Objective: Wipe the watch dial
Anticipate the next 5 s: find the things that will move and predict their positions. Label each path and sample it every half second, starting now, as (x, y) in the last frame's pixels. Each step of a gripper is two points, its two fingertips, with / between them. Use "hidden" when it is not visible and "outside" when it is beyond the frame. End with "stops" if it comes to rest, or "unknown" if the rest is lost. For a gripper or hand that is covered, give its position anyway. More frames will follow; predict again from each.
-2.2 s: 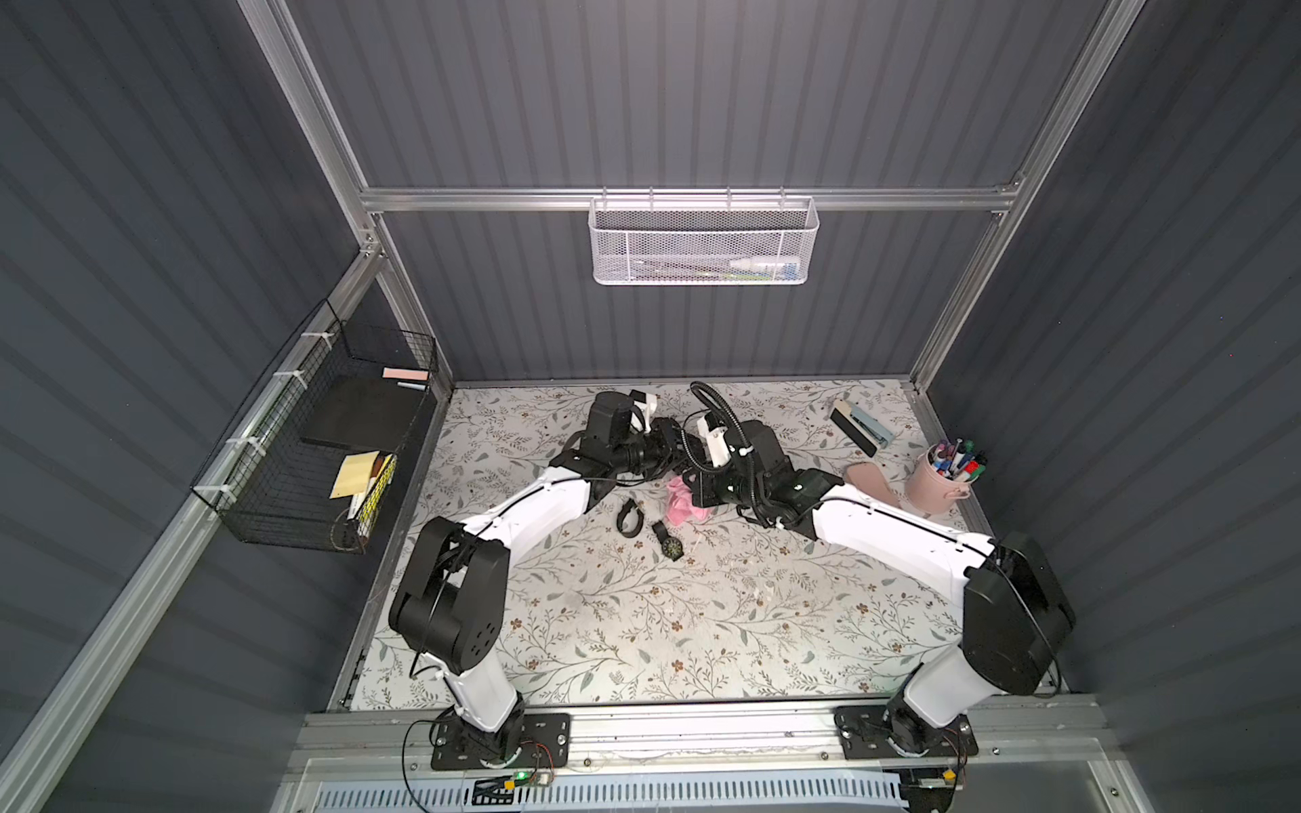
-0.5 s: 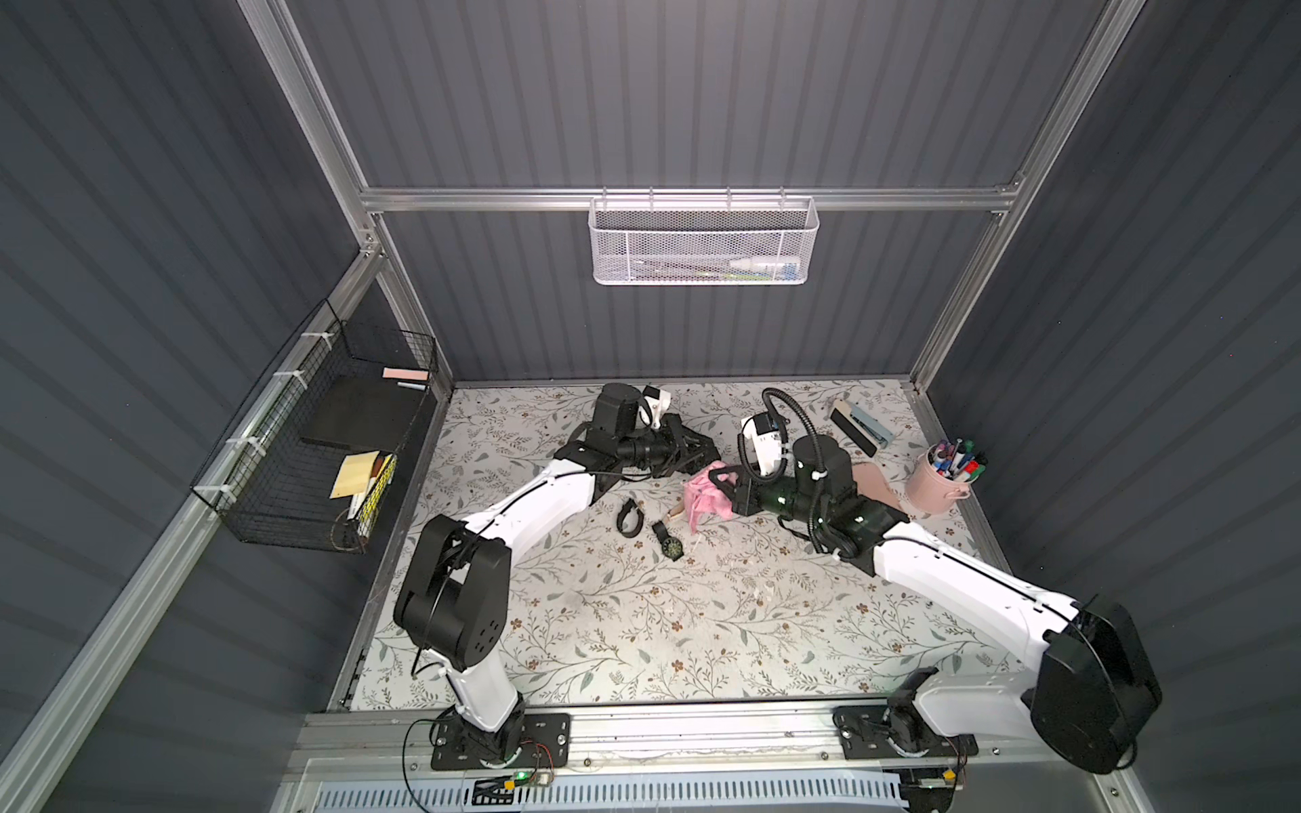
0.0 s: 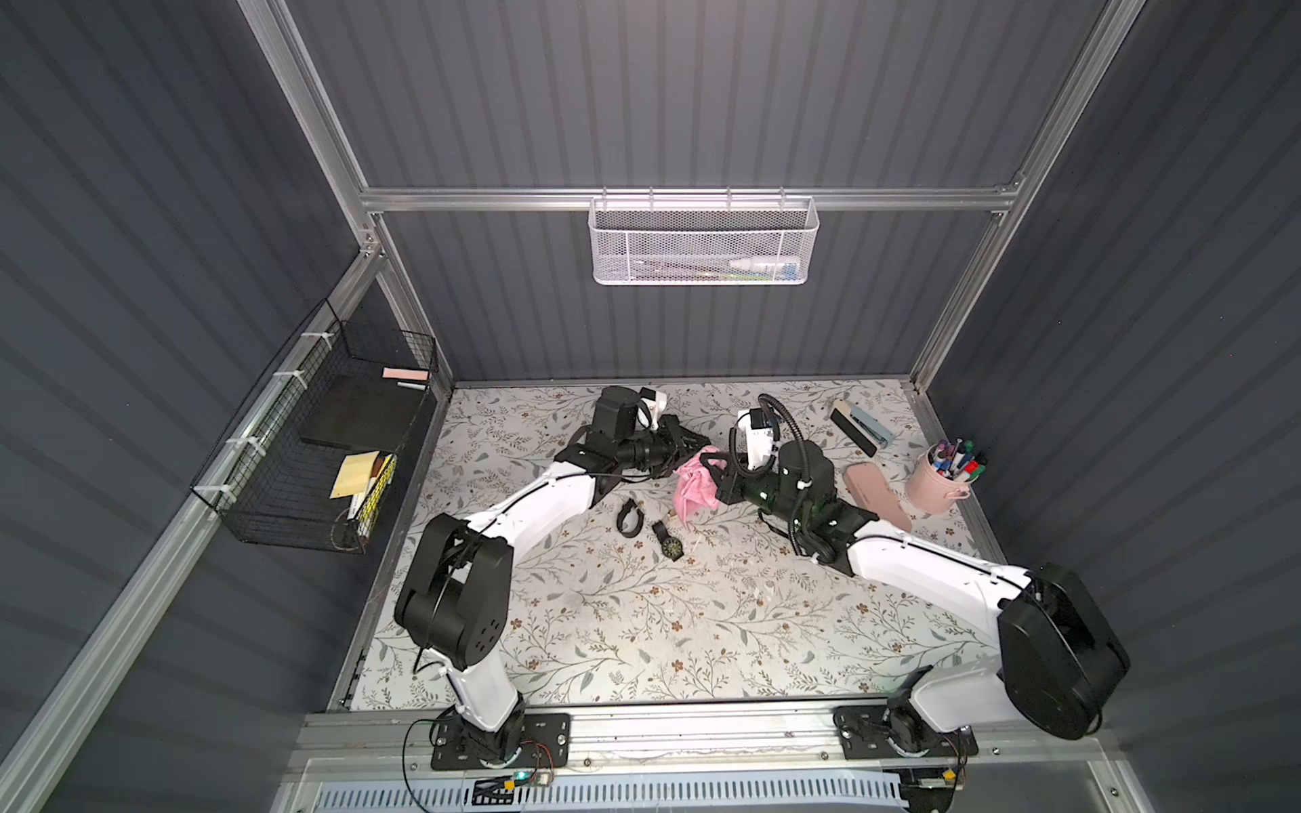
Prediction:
pink cloth: (695, 486) (737, 483) (712, 512) (727, 494) (739, 484) (736, 504) (741, 507) (745, 510) (751, 514) stops
chunky black watch: (699, 447) (708, 459) (712, 459) (713, 460) (711, 464) (693, 477) (635, 496) (577, 516) (561, 518) stops
robot's left gripper: (710, 444)/(711, 442) (716, 445)/(717, 444) (720, 443)/(721, 442) (718, 441)/(719, 439) (720, 443)/(721, 442) (695, 458)/(696, 457) (604, 483)/(605, 482) (578, 504)/(579, 502) (558, 518)/(580, 490) (544, 507)/(575, 474) (613, 507)/(645, 477)
robot's right gripper: (703, 456)/(704, 456) (748, 460)/(749, 460) (720, 480)/(721, 480) (714, 470)/(715, 470) (749, 469)/(750, 469) (746, 485)/(747, 485) (756, 491)/(757, 491) (761, 501)/(762, 501) (769, 512)/(785, 514) (780, 499)/(815, 505) (775, 504)/(809, 508)

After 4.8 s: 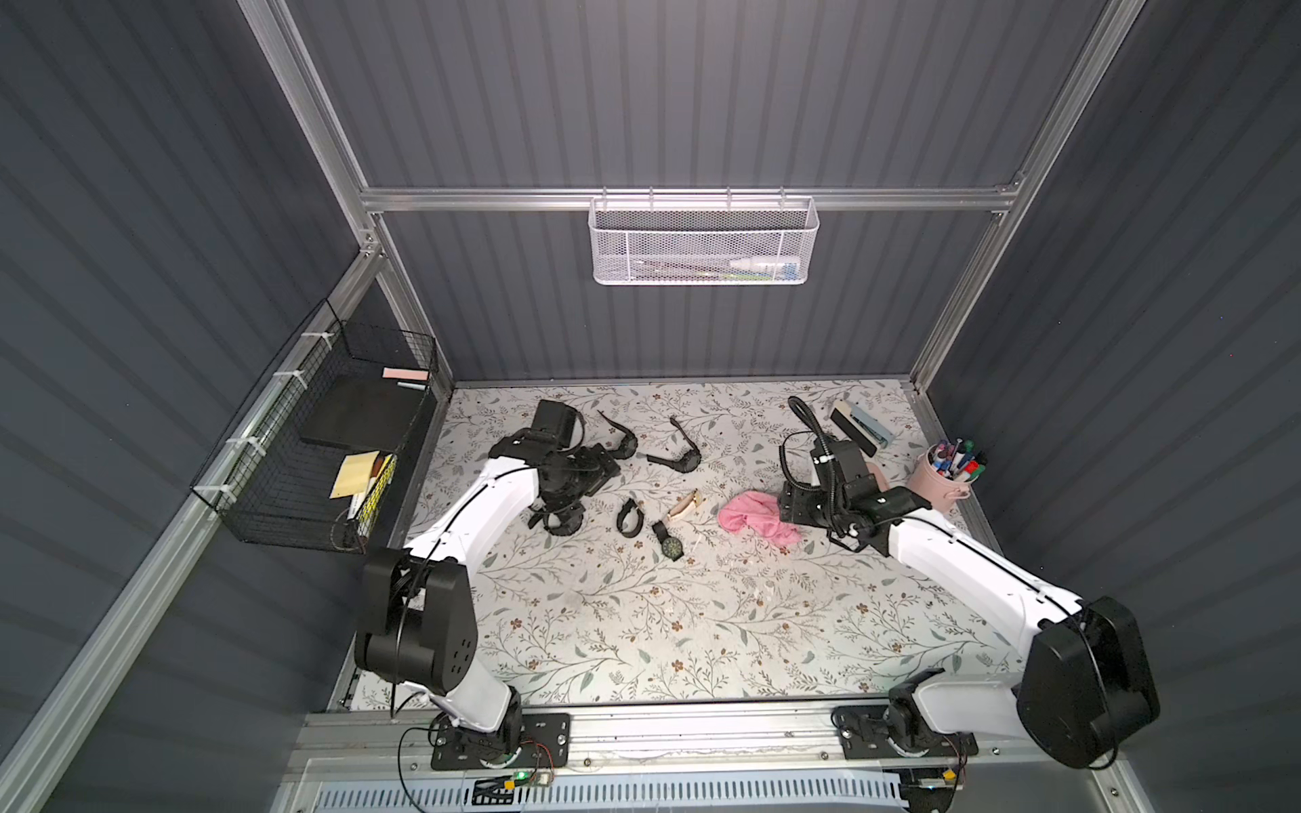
robot's left gripper: (586, 508)/(618, 474) (615, 513)/(649, 492) (604, 516)/(640, 509) (601, 525)/(633, 525) (598, 522)/(628, 524) (592, 516)/(631, 501) (602, 535)/(626, 512) (606, 535)/(624, 517) (612, 531)/(624, 520) (614, 524)/(631, 513) (603, 524)/(626, 510)
robot's right gripper: (779, 500)/(814, 505) (769, 506)/(803, 509) (764, 509)/(798, 511) (758, 507)/(792, 510) stops

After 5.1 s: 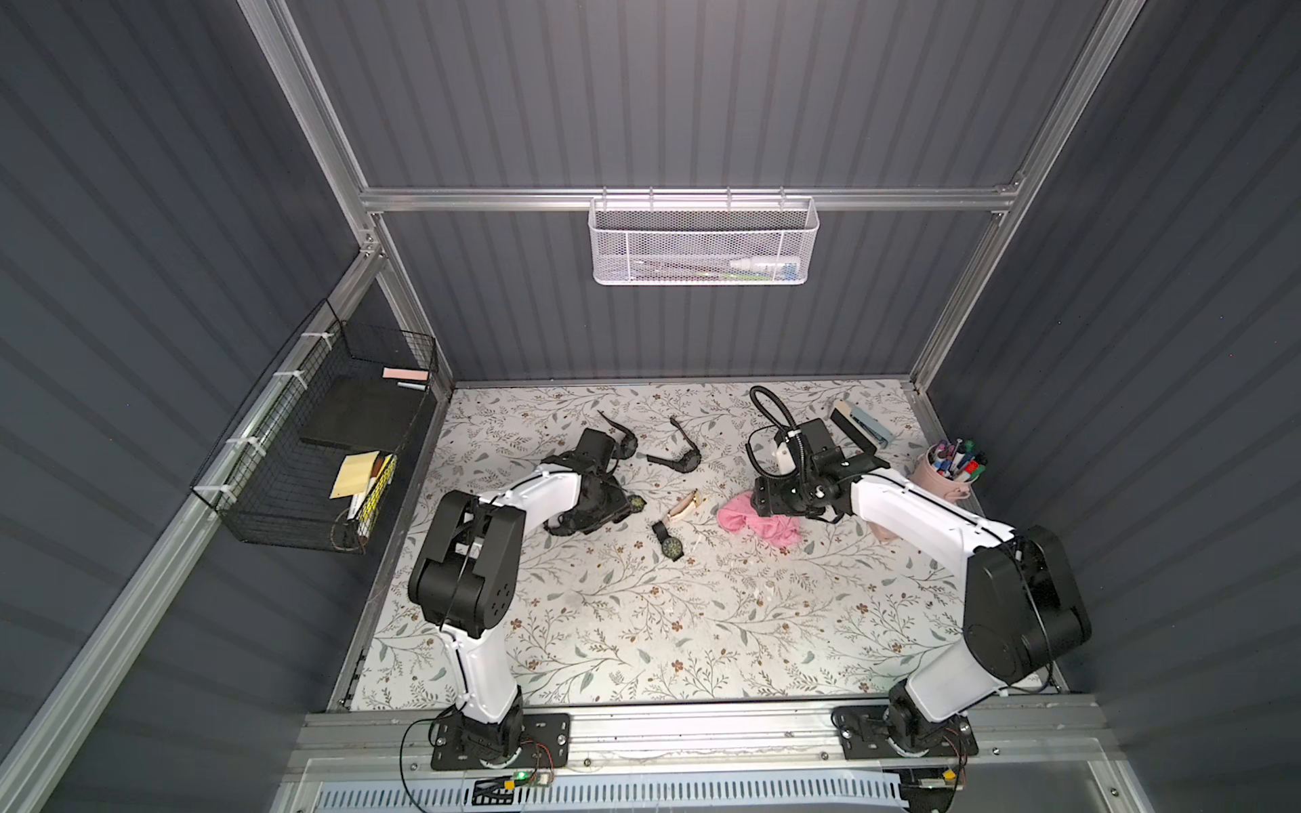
pink cloth: (756, 518) (756, 518) (756, 518) (756, 518) (756, 518) (758, 520) (760, 522) (768, 517) (800, 492) (833, 474) (779, 528)
slim black watch: (630, 506) (630, 506) (628, 504) (630, 505) (630, 508) (632, 530) (636, 535) (669, 522) (708, 516) (724, 518) (724, 525)
robot's left gripper: (603, 523)/(625, 509) (613, 516)/(625, 508) (617, 515)/(623, 511) (622, 513)/(624, 512) (619, 511)/(621, 510) (621, 533)/(623, 532) (627, 535)/(628, 535) (657, 517)/(659, 517) (702, 518)/(704, 518) (716, 516)/(718, 515) (716, 525)/(717, 525)
robot's right gripper: (752, 503)/(785, 503) (749, 504)/(782, 504) (748, 503)/(781, 503) (748, 498)/(781, 497) (738, 520)/(764, 515) (725, 517)/(755, 506) (743, 515)/(753, 512) (776, 489)/(776, 489) (824, 450)/(825, 450) (814, 443)/(815, 443) (748, 509)/(749, 509)

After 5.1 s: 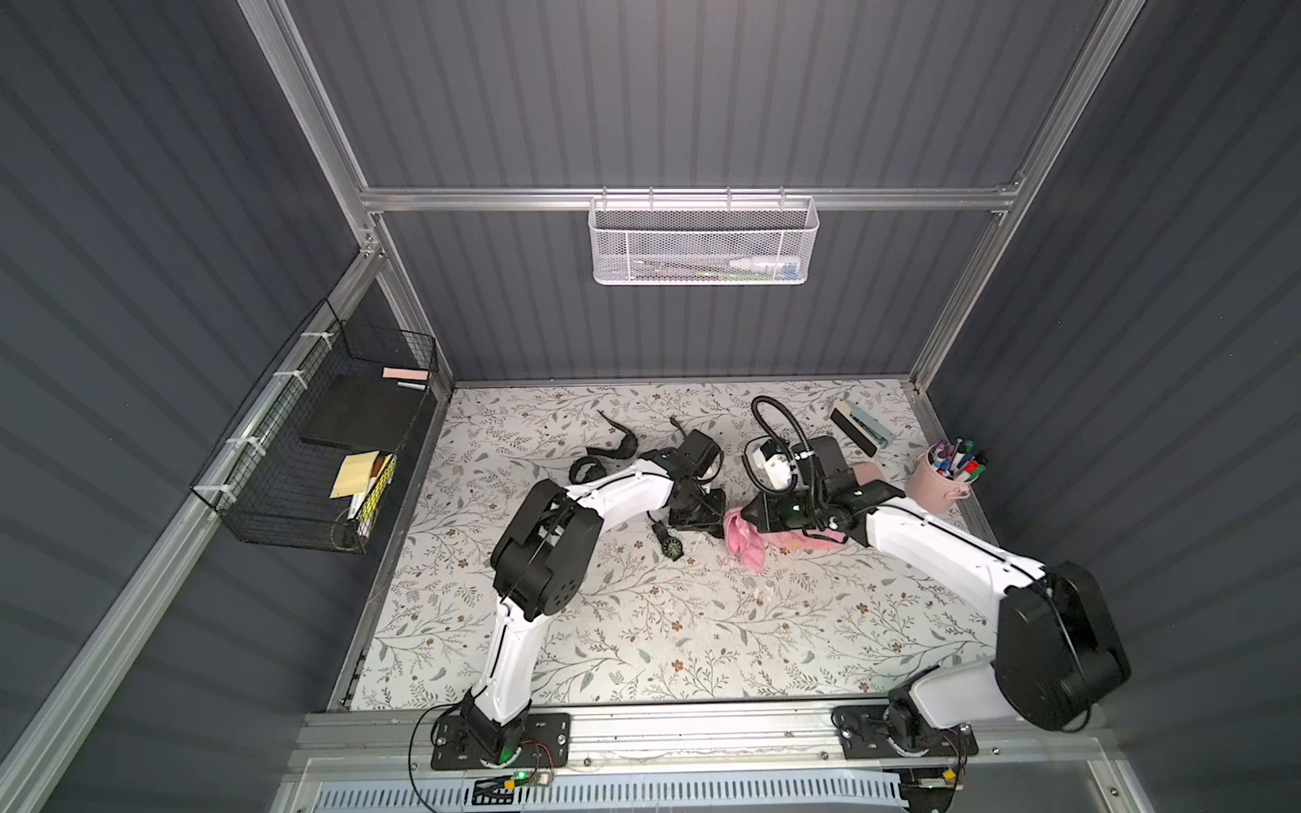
robot's right gripper: (742, 515)/(743, 515) (732, 536)/(734, 536) (722, 537)/(743, 537) (741, 531)/(755, 530) (764, 530)/(767, 530) (740, 518)/(741, 518) (734, 534)/(735, 534) (756, 531)/(758, 531) (771, 517)/(772, 517) (736, 536)/(737, 536) (740, 534)/(742, 534)

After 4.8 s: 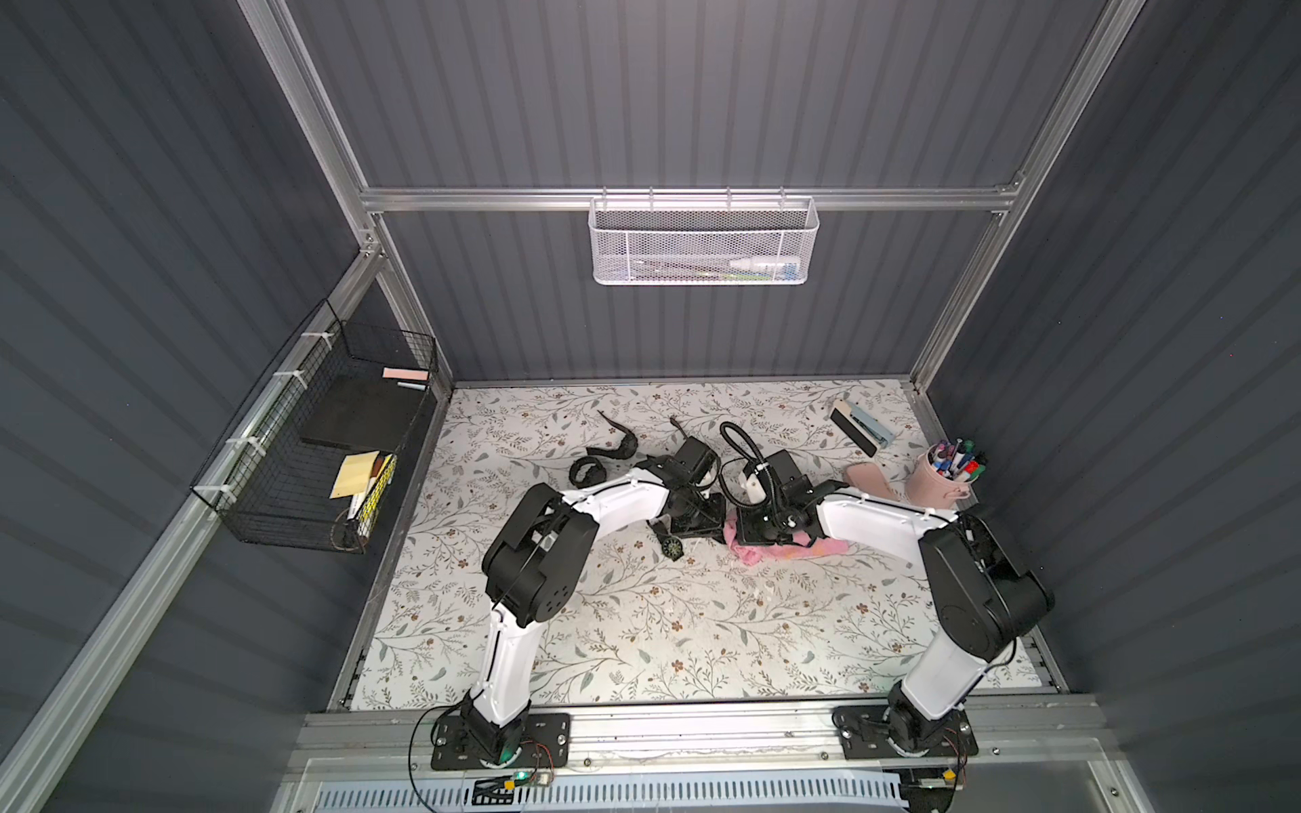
slim black watch: (724, 535) (726, 535) (728, 535) (730, 536) (732, 537) (732, 537) (732, 537) (733, 537) (735, 537) (738, 530) (709, 487)
robot's left gripper: (723, 530)/(724, 529) (724, 530)/(726, 530) (726, 528)/(728, 528) (730, 528)/(731, 527) (723, 530)/(724, 530) (727, 531)/(728, 531) (727, 531)/(728, 531) (726, 531)/(728, 531) (726, 531)/(728, 531) (726, 531)/(727, 531) (712, 481)/(713, 481)
robot's right gripper: (736, 535)/(738, 535) (750, 533)/(752, 533) (768, 515)/(770, 515) (746, 543)/(747, 543) (766, 550)/(768, 550) (768, 529)/(770, 530) (743, 542)/(745, 542) (750, 547)/(752, 547) (772, 552)/(774, 552) (787, 549)/(789, 549) (788, 550)/(790, 550)

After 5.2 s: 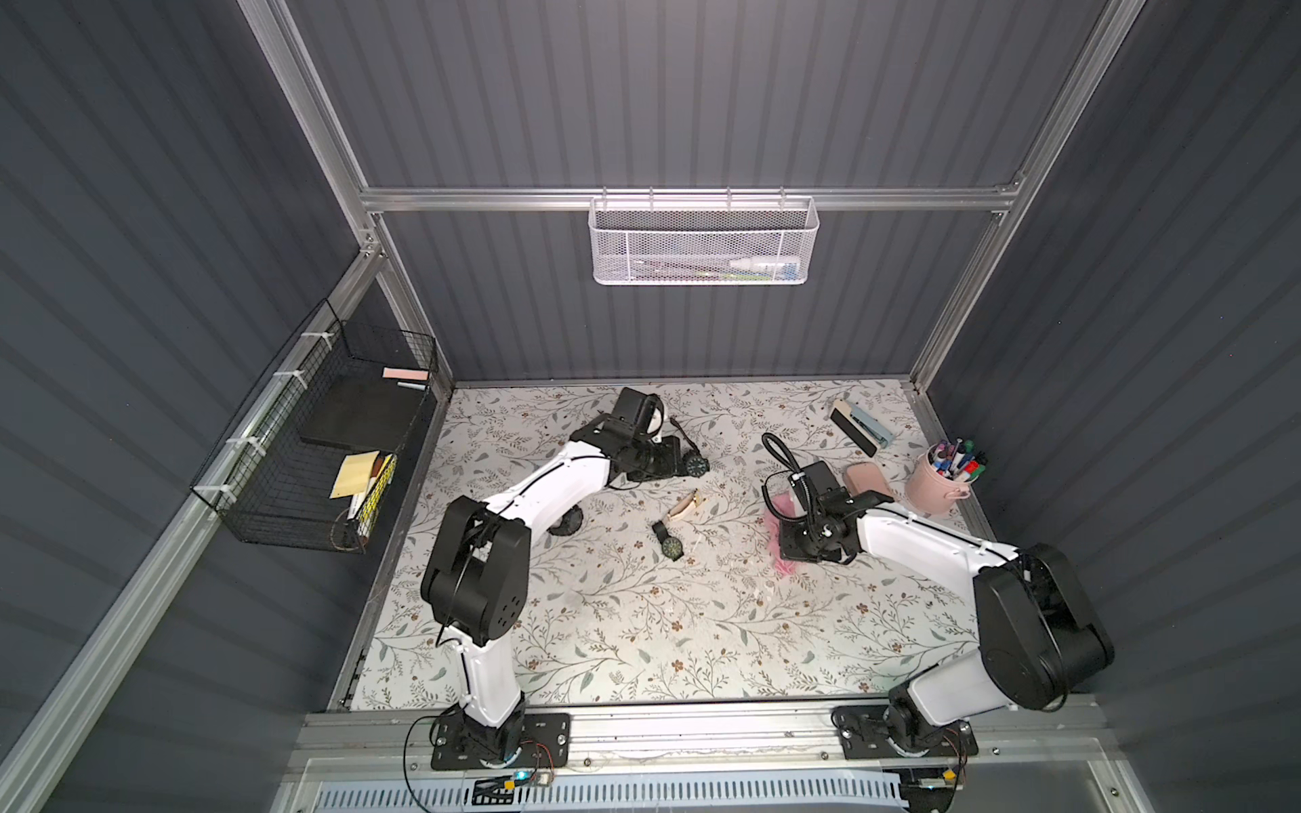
slim black watch: (691, 465) (645, 488) (644, 496) (644, 496) hidden hidden hidden hidden (644, 496) stops
robot's left gripper: (681, 466)/(682, 465) (636, 485)/(637, 485) (626, 497)/(637, 494) (601, 488)/(636, 484) (632, 520)/(662, 529) (642, 518)/(666, 528) (648, 522)/(665, 529) (653, 530)/(663, 533) (655, 537)/(659, 538) (656, 551)/(660, 549) (683, 552)/(687, 550)

